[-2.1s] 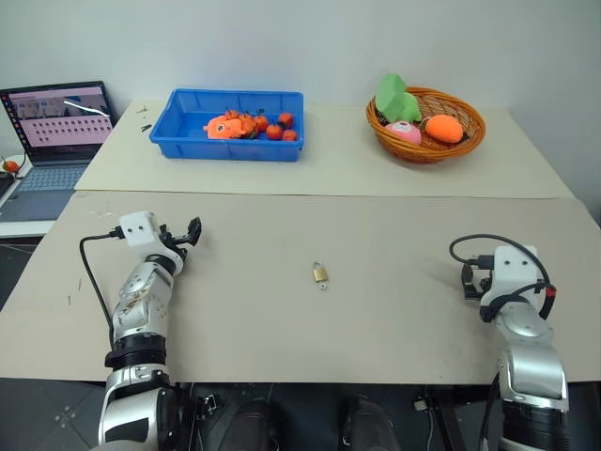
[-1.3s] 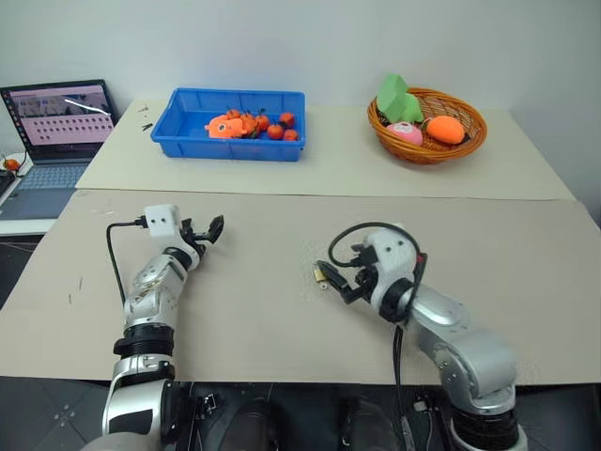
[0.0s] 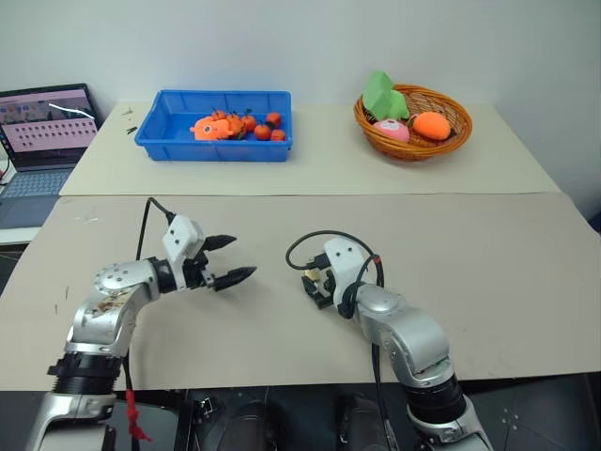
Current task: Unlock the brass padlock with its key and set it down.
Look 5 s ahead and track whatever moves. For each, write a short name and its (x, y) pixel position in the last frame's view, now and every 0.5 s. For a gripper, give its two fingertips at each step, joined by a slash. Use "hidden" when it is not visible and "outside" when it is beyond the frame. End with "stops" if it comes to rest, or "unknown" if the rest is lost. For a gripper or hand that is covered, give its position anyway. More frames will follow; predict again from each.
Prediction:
brass padlock: (313, 273) (312, 273) (312, 273) (311, 273) (312, 273) (312, 273) (299, 261) (276, 279) (273, 296) stops
small silver key: (316, 285) (316, 284) hidden hidden (316, 284) hidden hidden (290, 277) (286, 291) stops
left gripper: (237, 239)/(257, 268) (244, 264)/(258, 298) (246, 268)/(259, 303) (248, 262)/(261, 298) (247, 257)/(261, 293) (246, 255)/(260, 289) (247, 247)/(262, 280) (242, 250)/(257, 285) (239, 255)/(254, 291) (261, 262)/(271, 298) (276, 268)/(288, 302)
right gripper: (303, 277)/(330, 264) (303, 276)/(330, 263) (298, 275)/(325, 263) (293, 276)/(321, 263) (300, 273)/(325, 264) (308, 273)/(317, 269) (295, 265)/(301, 255) (271, 288)/(271, 270) (276, 301)/(273, 277) (302, 288)/(305, 250) (321, 271)/(334, 234)

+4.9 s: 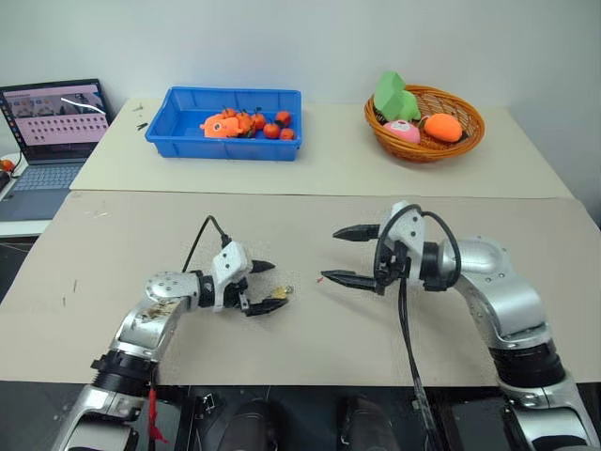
brass padlock: (277, 296) (278, 296) (281, 296) (280, 290) (270, 265) (263, 250) (267, 249) (276, 252) (272, 255) stops
small silver key: (289, 289) (290, 289) (293, 290) (293, 286) (282, 263) (275, 249) (281, 248) (290, 252) (286, 256) stops
left gripper: (276, 266)/(288, 300) (275, 272)/(288, 307) (280, 275)/(293, 306) (285, 281)/(292, 294) (275, 258)/(280, 272) (269, 244)/(272, 258) (275, 242)/(277, 256) (285, 245)/(286, 260) (281, 248)/(283, 264) stops
right gripper: (320, 272)/(332, 236) (323, 266)/(337, 228) (324, 266)/(338, 228) (324, 264)/(338, 227) (315, 262)/(331, 224) (310, 260)/(322, 222) (304, 262)/(301, 227) (294, 268)/(290, 237) (293, 268)/(290, 246) (292, 263)/(290, 249) (291, 257)/(290, 253)

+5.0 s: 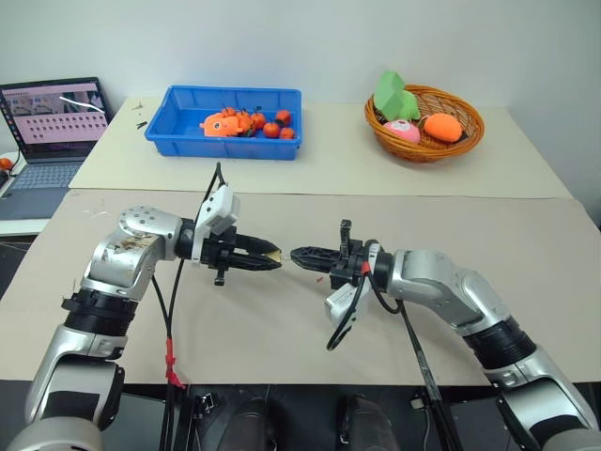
right gripper: (291, 257)/(290, 253) (289, 263)/(286, 249) (287, 263)/(285, 248) (285, 256)/(285, 252) (285, 261)/(285, 258) (283, 268)/(282, 253) (280, 262)/(274, 241) (278, 260)/(269, 239) (276, 261)/(268, 240) (272, 258)/(266, 243) (271, 253)/(269, 246)

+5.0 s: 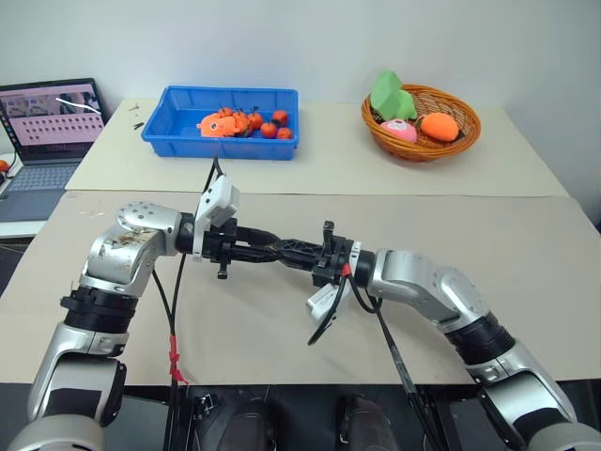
brass padlock: (269, 249) (267, 250) (266, 245) (270, 231) (272, 228) (278, 233) (279, 232) (279, 234) (276, 245) (274, 236) (276, 229)
left gripper: (280, 240)/(282, 257) (281, 232)/(280, 260) (265, 222)/(267, 245) (244, 234)/(245, 237) (264, 258)/(265, 260) (264, 239)/(265, 241) (264, 236)/(265, 238) stops
right gripper: (271, 253)/(269, 246) (269, 253)/(265, 246) (270, 249)/(268, 240) (276, 236)/(274, 226) (278, 232)/(275, 222) (285, 238)/(283, 227) (285, 237)/(283, 226) (284, 240)/(282, 229) (281, 249)/(279, 239) (279, 240)/(277, 229) (280, 233)/(279, 223)

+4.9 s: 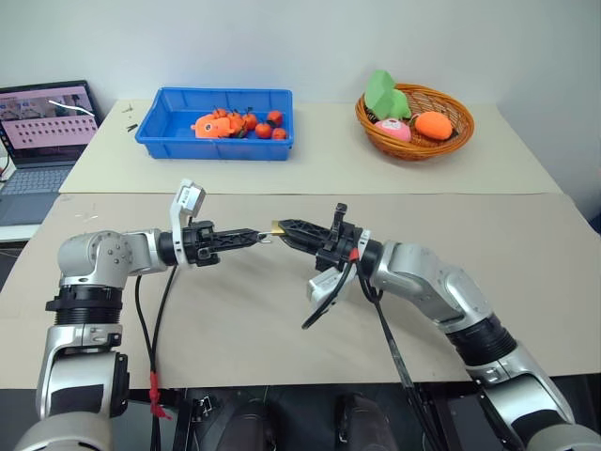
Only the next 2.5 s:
brass padlock: (275, 229) (278, 227) (282, 227) (291, 245) (294, 266) (300, 285)
left gripper: (266, 234)/(267, 236) (266, 233)/(267, 235) (265, 232)/(266, 233) (265, 247)/(266, 249) (273, 246)/(274, 249) (282, 241)/(283, 243)
right gripper: (280, 233)/(278, 223) (283, 231)/(281, 222) (287, 232)/(285, 223) (296, 249)/(294, 240) (297, 272)/(294, 255) (306, 293)/(303, 270)

